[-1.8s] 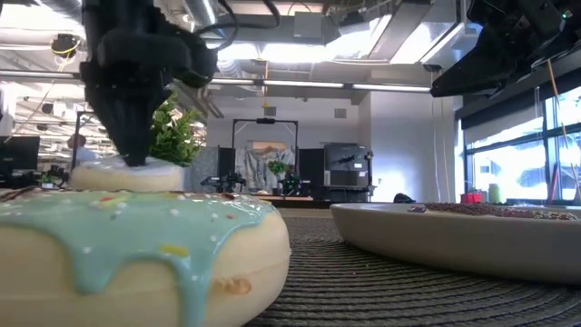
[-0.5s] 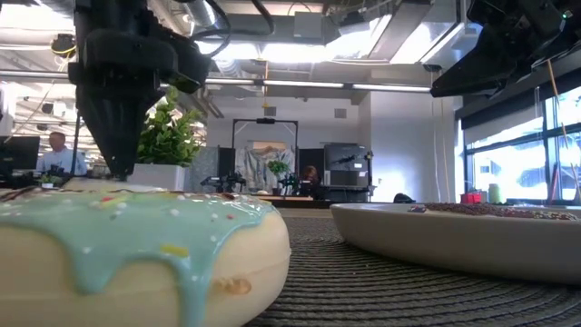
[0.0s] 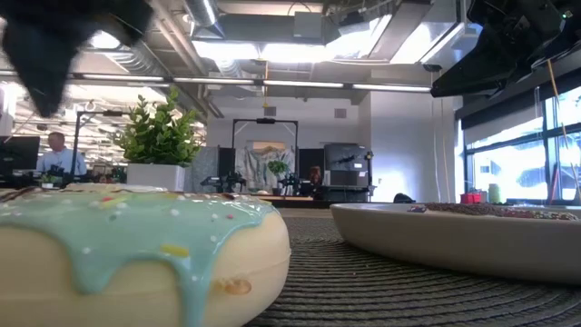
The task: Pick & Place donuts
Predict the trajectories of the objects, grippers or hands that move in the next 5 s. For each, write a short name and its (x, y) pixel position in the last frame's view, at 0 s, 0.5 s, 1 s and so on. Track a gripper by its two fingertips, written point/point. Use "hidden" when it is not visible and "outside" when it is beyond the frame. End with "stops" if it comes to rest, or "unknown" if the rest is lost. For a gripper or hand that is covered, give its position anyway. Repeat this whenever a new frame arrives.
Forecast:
chocolate donut with white drizzle: hidden hidden hidden hidden hidden hidden hidden hidden hidden (78, 168) (67, 187)
robot's left gripper: (45, 117)/(50, 113) outside outside outside outside outside outside outside (64, 97)/(64, 97) (93, 141)/(93, 141) (77, 169)/(78, 169)

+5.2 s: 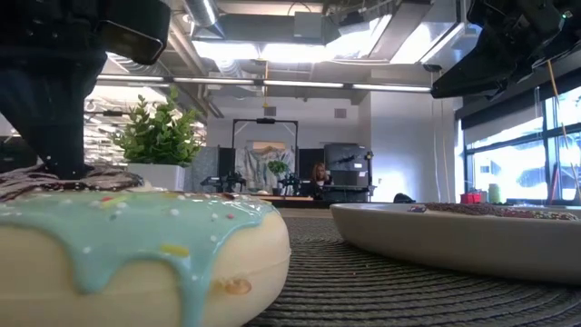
mint-green glazed donut: (125, 263) (125, 263) (125, 263) (125, 263) (125, 263) (126, 263) (136, 264) (149, 262) (160, 239) (210, 160) (208, 170)
robot's left gripper: (75, 180)/(75, 179) (74, 182)/(75, 180) (84, 166)/(85, 160) (191, 73)/(173, 42) (220, 44)/outside (253, 187)/(208, 178) (254, 220)/(217, 212) (248, 226)/(208, 226) (251, 138)/(249, 137) (232, 144)/(232, 144) (235, 168)/(235, 168)

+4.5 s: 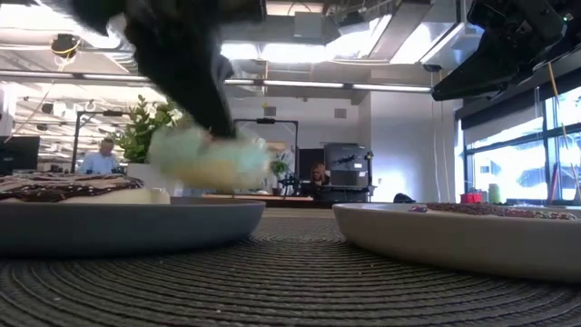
white-glazed donut: (118, 203) (118, 203) (118, 203) (118, 203) (115, 203) (111, 203) (111, 203) (111, 203) (106, 203) (99, 202) (97, 201)
mint-green glazed donut: (210, 160) (208, 170) (207, 181) (205, 182) (204, 185) (199, 192) (199, 195) (199, 195) (194, 198) (190, 199) (189, 201)
robot's left gripper: (232, 144)/(232, 144) (235, 168)/(235, 168) (230, 169)/(229, 169) (228, 169)/(227, 169) (226, 170)/(223, 170) (230, 170)/(223, 170) (226, 173)/(219, 174) (215, 141)/(210, 135) (206, 179)/(201, 179) (208, 164)/(204, 163) (185, 177)/(180, 178)

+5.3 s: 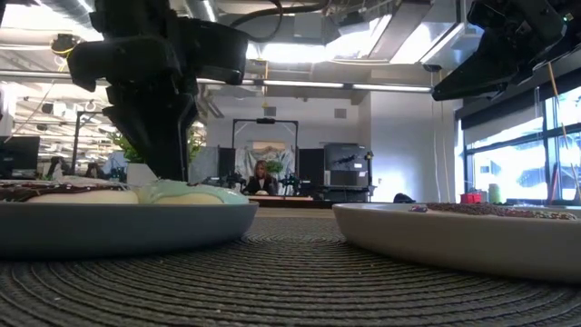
robot's left gripper: (184, 189)/(179, 193) (192, 173)/(186, 176) (216, 118)/(216, 119) (239, 93)/(246, 93) (250, 89)/(259, 87) (250, 89)/(259, 87) (250, 88)/(259, 87) (250, 89)/(259, 87) (250, 88)/(259, 86) (249, 80)/(258, 79) (214, 82)/(215, 75)
robot's right gripper: (435, 91)/(433, 97) (435, 62)/(429, 70) (552, 70)/(531, 85) outside outside outside outside outside outside outside outside

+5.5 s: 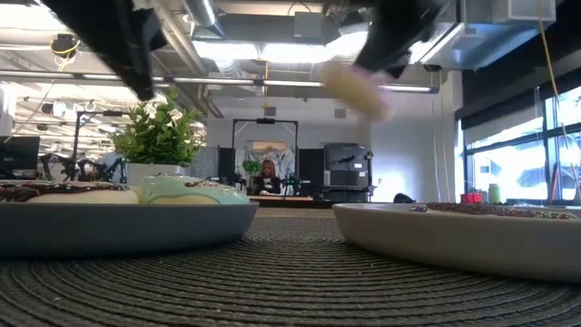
pink-glazed donut: (358, 90) (303, 183) (305, 199) (304, 210) (304, 210) (304, 210) (304, 210) (301, 196) (267, 128) (171, 94) (135, 144)
robot's left gripper: (151, 97)/(134, 79) (134, 84)/(111, 64) (171, 72)/(158, 60) (229, 77)/(233, 69) (309, 101)/(318, 93) (300, 171)/(313, 169) (290, 205)/(303, 206) (296, 208)/(302, 209) (269, 125)/(270, 123) (195, 97)/(194, 94) (162, 147)/(161, 146)
robot's right gripper: (355, 76)/(355, 76) (305, 162)/(305, 163) (304, 170)/(306, 172) (328, 120)/(330, 124) (439, 73)/(436, 76) (500, 142)/(498, 140) (501, 147)/(499, 145) (501, 147)/(499, 145) (501, 148)/(499, 145) (491, 148)/(490, 145) (484, 148)/(485, 146)

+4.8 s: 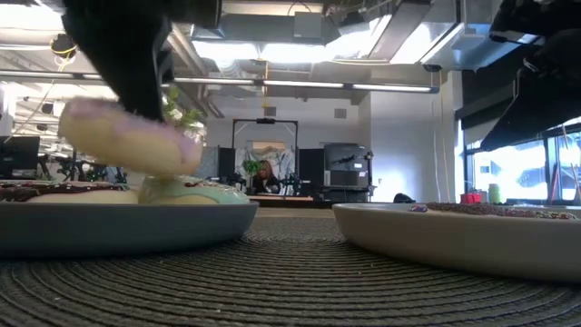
chocolate donut with white drizzle: (54, 211) (78, 211) (73, 210) stops
pink-glazed donut: (130, 137) (143, 153) (135, 159) (129, 162) stops
robot's left gripper: (161, 134)/(160, 132) (166, 146)/(164, 145) (159, 150)/(155, 149) (155, 139)/(150, 138) (194, 66)/(191, 61) (270, 1)/outside (232, 20)/(223, 2) (168, 44)/(161, 28) (148, 50)/(140, 36) (151, 80)/(146, 70) (156, 82)/(150, 72)
robot's right gripper: (484, 148)/(485, 146) (485, 149)/(486, 147) (485, 150)/(486, 148) (482, 141)/(479, 139) (470, 90)/(464, 97) (455, 41)/(440, 55) (457, 36)/(442, 50) (468, 69)/(454, 83) (470, 82)/(458, 94) (462, 87)/(454, 98) (460, 73)/(453, 84)

